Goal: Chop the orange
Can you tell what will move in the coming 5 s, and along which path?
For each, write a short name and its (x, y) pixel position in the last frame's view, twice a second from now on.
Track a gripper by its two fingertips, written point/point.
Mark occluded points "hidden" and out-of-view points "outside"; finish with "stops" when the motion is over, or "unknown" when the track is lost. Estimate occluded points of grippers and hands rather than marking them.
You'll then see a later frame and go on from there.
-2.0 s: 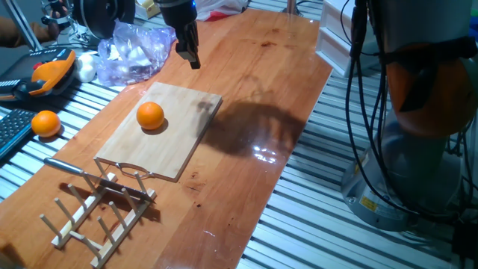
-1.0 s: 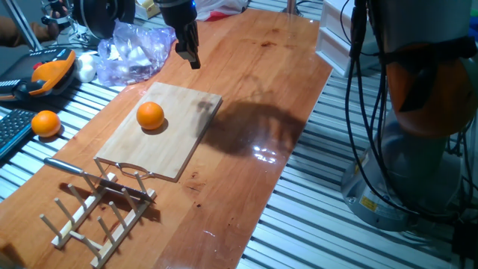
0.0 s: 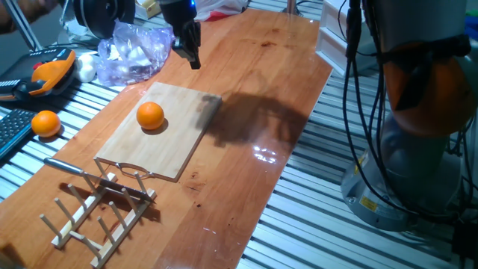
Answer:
gripper: (195, 68)/(195, 68) (195, 68)/(195, 68) (186, 66)/(186, 66) (181, 82)/(181, 82) (168, 96)/(168, 96) (164, 100)/(164, 100) (163, 100)/(164, 99) (153, 114)/(153, 113) stops

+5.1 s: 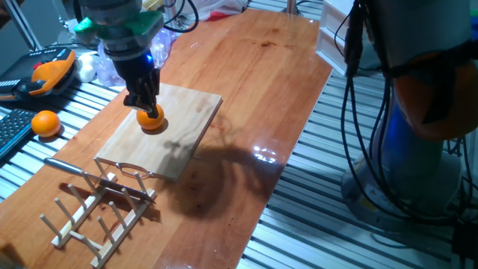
gripper: (152, 115)/(152, 115) (138, 131)/(139, 130) (138, 132)/(138, 132) (138, 132)/(138, 132) (138, 132)/(138, 132) (126, 131)/(126, 131) (97, 137)/(97, 137) (89, 165)/(90, 163) (94, 179)/(101, 168) (96, 181)/(103, 171) (100, 185)/(106, 174)

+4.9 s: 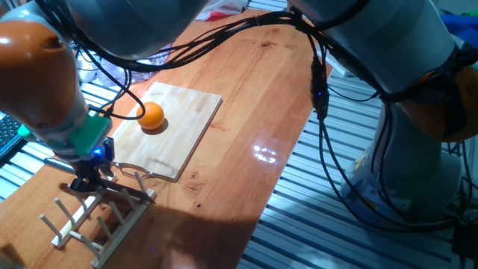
steel cleaver knife: (103, 182) (103, 182) (97, 176) (91, 171) (85, 155) (93, 144) (102, 132) (104, 131) stops
gripper: (99, 184)/(106, 174) (103, 180)/(104, 179) (101, 179)/(101, 178) (86, 170)/(87, 170) (82, 154)/(83, 153) (93, 138)/(93, 138) (101, 128)/(101, 128) stops

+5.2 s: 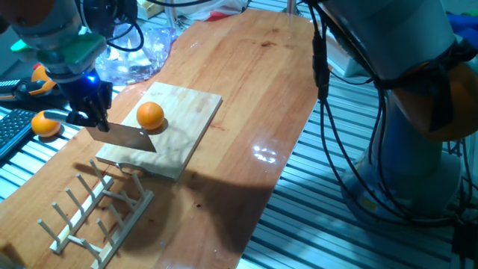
steel cleaver knife: (107, 132) (117, 117) (127, 106) (134, 106) (133, 106) (132, 107) (134, 104) (138, 97) (143, 86) (148, 90) (148, 94)
gripper: (103, 126)/(104, 125) (112, 107)/(113, 106) (126, 101)/(126, 101) (131, 100)/(131, 100) (126, 101)/(127, 100) (126, 101)/(127, 100) (126, 100)/(127, 100) (129, 82)/(130, 82) (143, 78)/(143, 78) (141, 86)/(142, 86) (141, 90)/(142, 89)

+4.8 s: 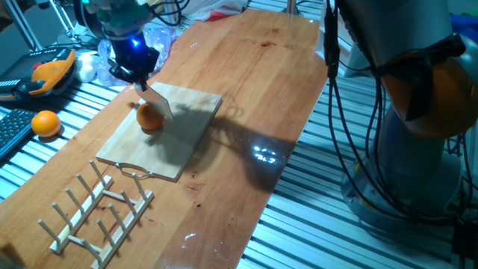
steel cleaver knife: (148, 93) (148, 94) (147, 95) (148, 96) (148, 96) (148, 97) (147, 99) (147, 101) stops
gripper: (142, 88)/(143, 87) (141, 90)/(142, 90) (141, 91)/(142, 91) (141, 92)/(142, 91) (142, 90)/(142, 90) (141, 91)/(142, 91) (141, 93)/(141, 93) (141, 95)/(141, 95) (141, 96)/(142, 96) stops

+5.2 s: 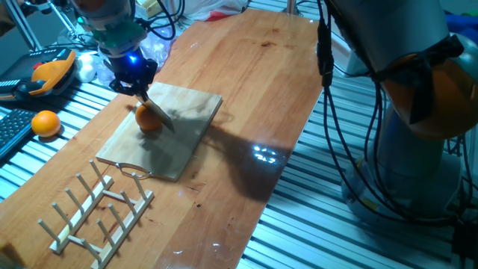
gripper: (143, 99)/(143, 99) (143, 99)/(143, 99) (143, 99)/(143, 99) (143, 99)/(143, 99) (143, 100)/(143, 99) (143, 100)/(144, 100) (143, 102)/(144, 101) (144, 104)/(144, 103) (145, 106)/(145, 106) stops

